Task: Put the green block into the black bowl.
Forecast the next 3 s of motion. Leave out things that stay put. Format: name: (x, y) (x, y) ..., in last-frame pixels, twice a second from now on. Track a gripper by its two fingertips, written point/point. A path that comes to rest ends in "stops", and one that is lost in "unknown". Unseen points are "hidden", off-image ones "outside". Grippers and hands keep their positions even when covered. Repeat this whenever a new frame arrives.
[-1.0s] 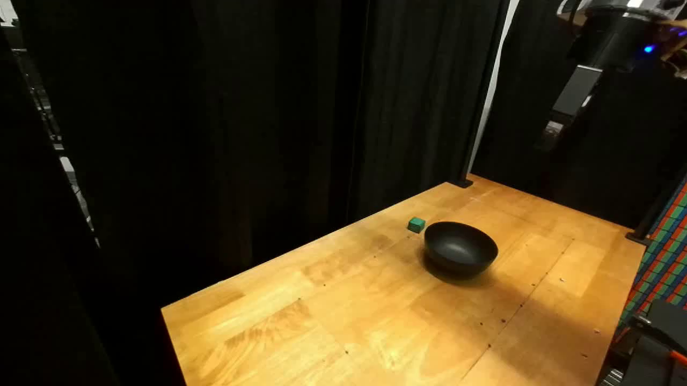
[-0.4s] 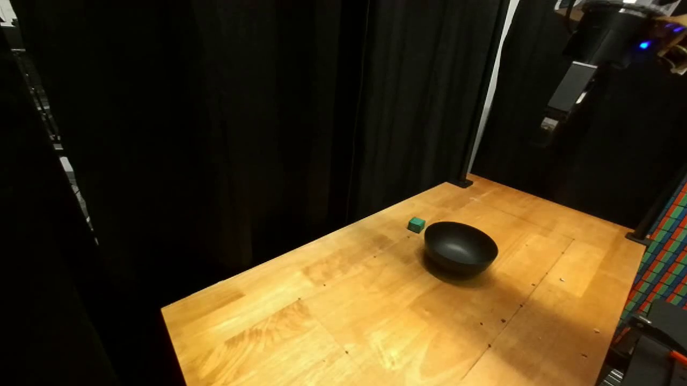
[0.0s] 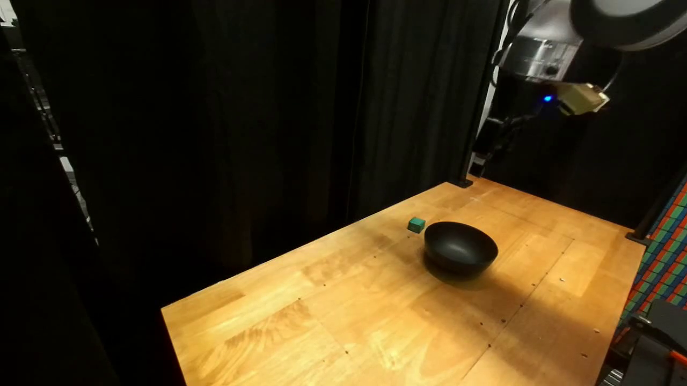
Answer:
green block: (416, 225) (416, 225) (416, 225) (416, 225) (416, 225) (423, 207) (430, 186)
gripper: (495, 165)/(477, 175) (451, 187)/(428, 196) (432, 203)/(409, 211) (429, 215)/(407, 223) (426, 221)/(408, 228) (420, 220)/(409, 223) (434, 184)/(421, 187)

